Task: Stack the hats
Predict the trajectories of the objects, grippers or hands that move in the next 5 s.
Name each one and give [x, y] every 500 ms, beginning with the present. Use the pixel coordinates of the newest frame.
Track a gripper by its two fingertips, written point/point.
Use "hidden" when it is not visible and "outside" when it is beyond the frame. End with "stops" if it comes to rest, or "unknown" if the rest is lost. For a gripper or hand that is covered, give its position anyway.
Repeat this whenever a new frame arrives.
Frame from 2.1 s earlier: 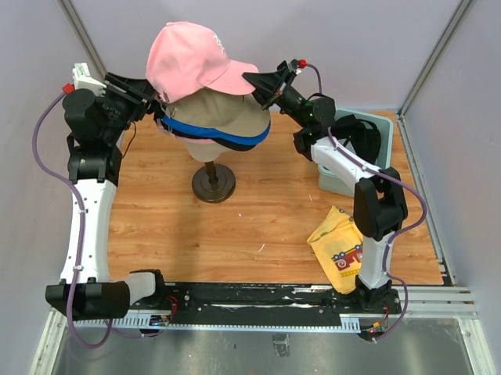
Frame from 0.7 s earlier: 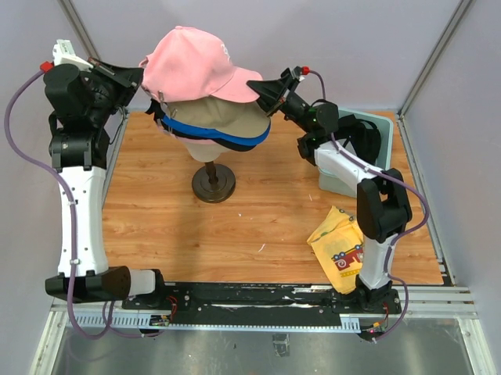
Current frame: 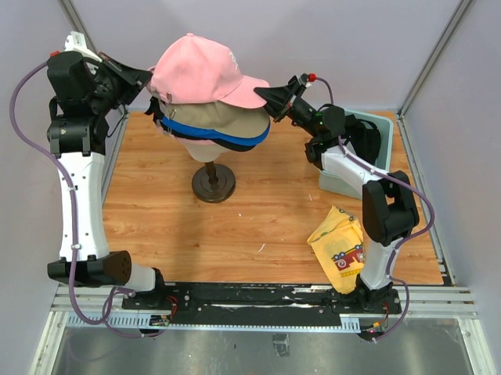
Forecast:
pink baseball cap: [204, 73] [207, 83] [209, 91] [210, 95] [210, 98] [209, 99] [211, 101] [210, 95] [210, 89] stops
robot's left gripper: [150, 73]/[150, 73] [154, 90]/[154, 90] [156, 96]/[156, 96] [156, 98]/[156, 98] [157, 100]/[157, 100] [158, 100]/[158, 100] [159, 101]/[159, 101] [157, 99]/[159, 98] [151, 105]/[157, 99] stops
robot's right gripper: [253, 91]/[253, 92] [254, 100]/[254, 101] [255, 111]/[255, 111] [254, 118]/[254, 118] [252, 121]/[252, 122] [252, 125]/[252, 126] [252, 129]/[252, 129] [254, 125]/[252, 129] [256, 145]/[257, 152] [263, 145]/[266, 151] [270, 133]/[275, 137]

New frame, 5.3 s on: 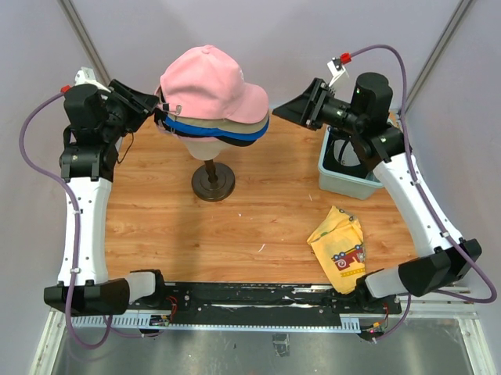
robot's left gripper: [148, 107]/[156, 97] [146, 107]/[154, 96] [147, 108]/[153, 99] [149, 108]/[154, 102] [149, 112]/[152, 108] [146, 111]/[151, 104] [143, 107]/[148, 99] [137, 100]/[143, 90] [137, 96]/[143, 85] [143, 91]/[150, 80] [142, 89]/[148, 78]
robot's right gripper: [273, 112]/[279, 115] [250, 78]/[257, 79] [227, 51]/[234, 50] [199, 68]/[207, 64] [198, 86]/[207, 79] [200, 86]/[211, 78] [206, 85]/[218, 78] [211, 84]/[224, 76] [215, 81]/[228, 74] [214, 76]/[227, 69] [222, 73]/[236, 65]

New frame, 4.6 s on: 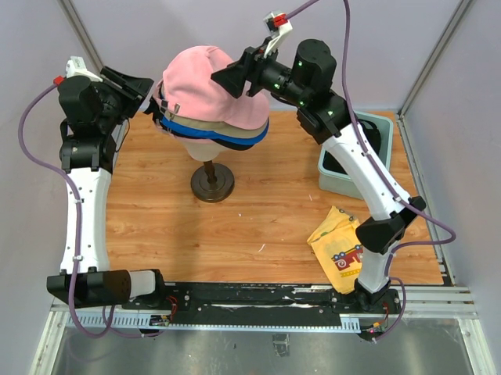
black cap with gold logo: [352, 145] [352, 145] [352, 145] [352, 145] [352, 146] [352, 147] [352, 146] [355, 108] [343, 51] [286, 97] [274, 141]
robot's left gripper: [143, 91]/[150, 80] [136, 88]/[143, 76] [117, 60]/[124, 49] [135, 47]/[144, 39] [142, 47]/[152, 42] [142, 45]/[153, 41] [141, 46]/[152, 41] [140, 41]/[151, 37] [163, 36]/[172, 36] [199, 33]/[203, 38] [202, 37]/[185, 58]
robot's right gripper: [214, 74]/[227, 67] [243, 69]/[259, 62] [339, 94]/[355, 103] [335, 117]/[345, 133] [335, 116]/[342, 132] [342, 117]/[345, 125] [344, 117]/[344, 118] [353, 79]/[353, 80] [355, 20]/[355, 20] [296, 47]/[295, 47] [281, 97]/[279, 97]

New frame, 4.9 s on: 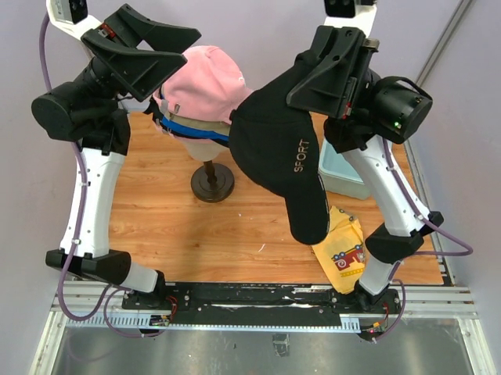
black cap with gold logo: [280, 142] [233, 131] [247, 130] [256, 105] [238, 56] [231, 45] [226, 37] [223, 27] [220, 18] [208, 10] [176, 20]
robot's left gripper: [199, 33]/[184, 53] [230, 71]/[202, 98] [237, 107]/[226, 116] [242, 80]/[240, 83] [189, 5]/[188, 4] outside outside outside [131, 13]/[127, 3] [107, 56]/[110, 44] [134, 59]/[153, 52]
robot's right gripper: [287, 95]/[286, 95] [240, 88]/[239, 88] [245, 77]/[244, 77] [263, 57]/[252, 58] [316, 51]/[304, 50] [313, 72]/[308, 65] [289, 78]/[287, 70] [266, 69]/[266, 69] [264, 35]/[263, 36] [263, 9]/[261, 10] [228, 25]/[227, 26]

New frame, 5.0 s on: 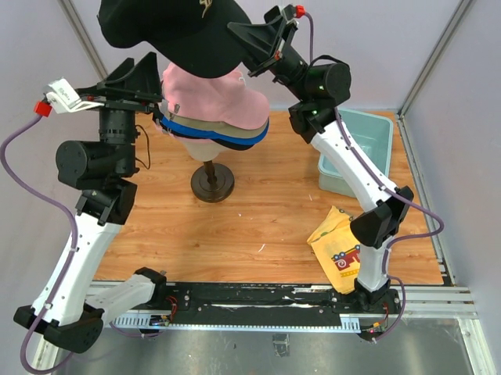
black cap with gold logo: [174, 20] [164, 40] [178, 42] [192, 43] [206, 44] [212, 48] [213, 52] [204, 73] [207, 74] stops
robot's left gripper: [132, 58]/[151, 51] [109, 42]/[134, 33] [82, 37]/[110, 29] [98, 32]/[101, 32] [120, 36]/[120, 36] [141, 50]/[141, 50] [146, 63]/[146, 63] [143, 61]/[143, 61] [146, 58]/[146, 58] [148, 61]/[148, 61] [150, 61]/[150, 61]
robot's right gripper: [228, 26]/[227, 27] [216, 48]/[215, 49] [223, 67]/[222, 68] [238, 66]/[237, 67] [258, 56]/[258, 57] [258, 56]/[257, 57] [270, 49]/[267, 52] [280, 48]/[273, 54] [288, 75]/[282, 84] [264, 106]/[262, 116] [254, 111]/[252, 120]

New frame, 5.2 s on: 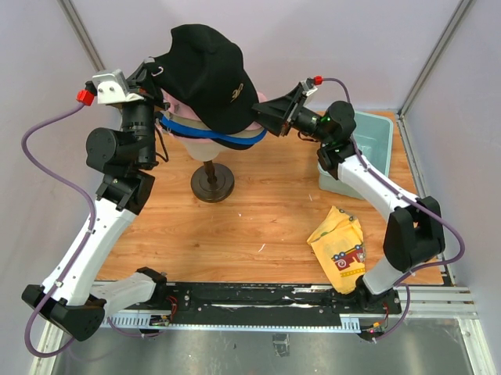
black cap with gold logo: [208, 77] [209, 69] [209, 59] [209, 61] [210, 67] [206, 75] [207, 80] stops
robot's left gripper: [150, 61]/[150, 61] [148, 62]/[148, 62] [141, 64]/[141, 64] [146, 73]/[147, 73] [149, 82]/[149, 82] [153, 91]/[153, 91] [141, 100]/[141, 100] [152, 93]/[152, 93] [152, 91]/[152, 91] [153, 91]/[153, 91] [146, 92]/[146, 92]
robot's right gripper: [253, 107]/[251, 115] [251, 103]/[250, 105] [267, 73]/[266, 74] [266, 70]/[265, 71] [267, 76]/[265, 78] [267, 87]/[265, 89] [273, 87]/[271, 91] [296, 72]/[291, 81] [270, 90]/[267, 99] [261, 95]/[261, 96] [263, 82]/[262, 83]

